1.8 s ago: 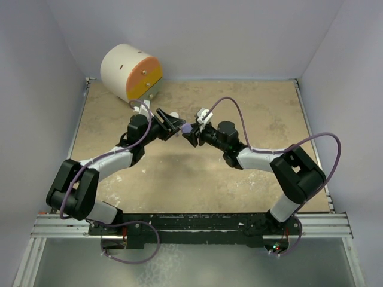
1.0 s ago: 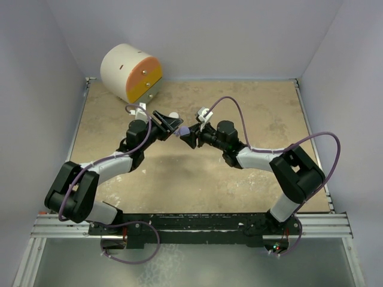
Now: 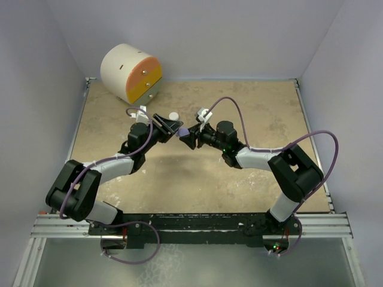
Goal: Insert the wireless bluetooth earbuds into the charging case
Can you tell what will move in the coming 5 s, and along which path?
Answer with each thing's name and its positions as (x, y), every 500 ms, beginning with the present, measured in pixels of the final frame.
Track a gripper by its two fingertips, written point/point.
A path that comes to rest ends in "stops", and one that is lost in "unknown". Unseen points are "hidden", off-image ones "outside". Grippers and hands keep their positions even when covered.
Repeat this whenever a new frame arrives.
purple charging case: (183, 132) (183, 132) (183, 131) (183, 131) (183, 131) (183, 130) (182, 129) (181, 126) (181, 126) (180, 125) (179, 123)
robot's left gripper: (178, 127)/(182, 123) (180, 128)/(182, 125) (181, 130)/(183, 127) (181, 130)/(183, 127) (180, 129)/(183, 126) (180, 128)/(182, 126) (179, 128)/(181, 126) (179, 123)/(181, 121) (180, 123)/(182, 120) (180, 121)/(181, 119) (179, 118)/(180, 116)
robot's right gripper: (180, 137)/(186, 130) (180, 137)/(186, 130) (179, 136)/(185, 129) (179, 136)/(185, 128) (179, 136)/(185, 129) (179, 135)/(185, 128) (178, 137)/(188, 126) (186, 127)/(201, 117) (186, 127)/(201, 119) (184, 129)/(199, 122) (181, 126)/(196, 119)

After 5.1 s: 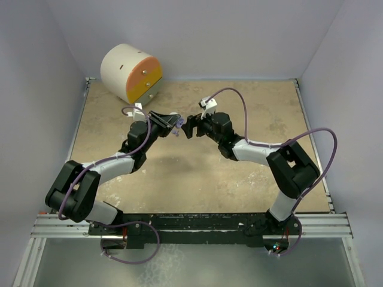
purple charging case: (179, 122) (171, 122) (153, 117) (155, 120) (154, 120) (153, 120) stops
purple earbud: (177, 134) (177, 134) (177, 134) (177, 134) hidden hidden hidden hidden hidden (186, 129) (186, 129)
robot's left gripper: (179, 118)/(180, 116) (171, 119)/(173, 116) (147, 114)/(148, 111) (151, 118)/(151, 115) (153, 117)/(153, 114) (150, 117)/(150, 115) stops
robot's right gripper: (181, 125)/(196, 118) (178, 116)/(193, 109) (182, 122)/(196, 116) (180, 127)/(191, 122) (176, 131)/(186, 126) (173, 130)/(182, 125) (172, 131)/(181, 126) (174, 133)/(183, 128) (178, 132)/(188, 128) (196, 126)/(206, 123) (190, 130)/(200, 127)

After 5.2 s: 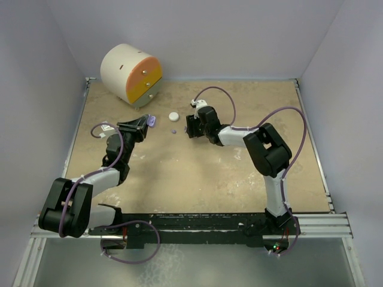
purple charging case: (151, 121) (151, 121) (150, 121) (150, 121) (150, 122) (150, 123) (150, 123) (151, 122) (154, 119) (157, 113) (160, 112)
purple earbud: (186, 129) hidden hidden hidden hidden hidden hidden hidden hidden (179, 109) (176, 115)
robot's left gripper: (147, 118)/(147, 115) (148, 118)/(147, 115) (147, 118)/(146, 115) (147, 118)/(146, 115) (147, 119)/(146, 117) (147, 119)/(146, 117) (147, 119)/(146, 117) (147, 120)/(146, 117) (151, 116)/(150, 114) (154, 111)/(153, 108) (158, 108)/(157, 105)
robot's right gripper: (187, 131)/(197, 128) (184, 126)/(193, 123) (183, 129)/(191, 126) (183, 129)/(190, 126) (184, 128)/(189, 126) (183, 128)/(187, 127) (184, 128)/(186, 127) (184, 129)/(186, 128) (180, 110)/(182, 108) (177, 103)/(179, 101) (174, 116)/(176, 113)

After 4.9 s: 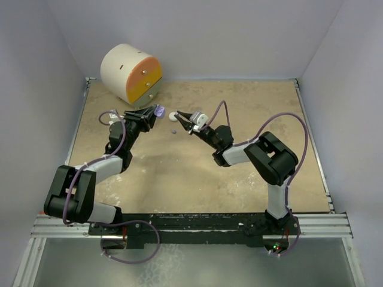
purple charging case: (160, 111) (163, 115) (166, 117) (169, 119) (171, 122) (173, 124) (173, 123) stops
purple earbud: (176, 114) (174, 118) (173, 120) (173, 120) (173, 120) stops
robot's left gripper: (157, 109)/(156, 106) (160, 112)/(159, 109) (164, 114)/(164, 110) (167, 116)/(167, 113) (170, 120)/(170, 116) (171, 121)/(171, 117) (172, 120)/(172, 116) (173, 121)/(173, 117) (173, 121)/(173, 118) (174, 120)/(174, 117) (174, 117)/(174, 114)
robot's right gripper: (174, 114)/(176, 112) (173, 118)/(174, 116) (171, 121)/(172, 119) (171, 122)/(172, 120) (171, 121)/(172, 118) stops

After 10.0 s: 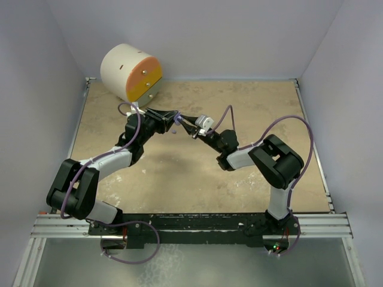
purple charging case: (178, 118) (178, 116) (178, 116) (177, 114) (177, 113) (177, 113) (177, 113) (177, 112) stops
robot's left gripper: (177, 115)/(177, 112) (177, 114)/(177, 111) (177, 113)/(178, 110) (177, 110)/(177, 107) stops
robot's right gripper: (178, 117)/(180, 115) (178, 113)/(180, 111) (178, 112)/(180, 109) (178, 112)/(180, 109) (178, 111)/(180, 109) (179, 111)/(180, 109) (178, 112)/(180, 109) (178, 111)/(180, 109) (178, 111)/(180, 109) (176, 112)/(180, 107) (176, 114)/(182, 107)

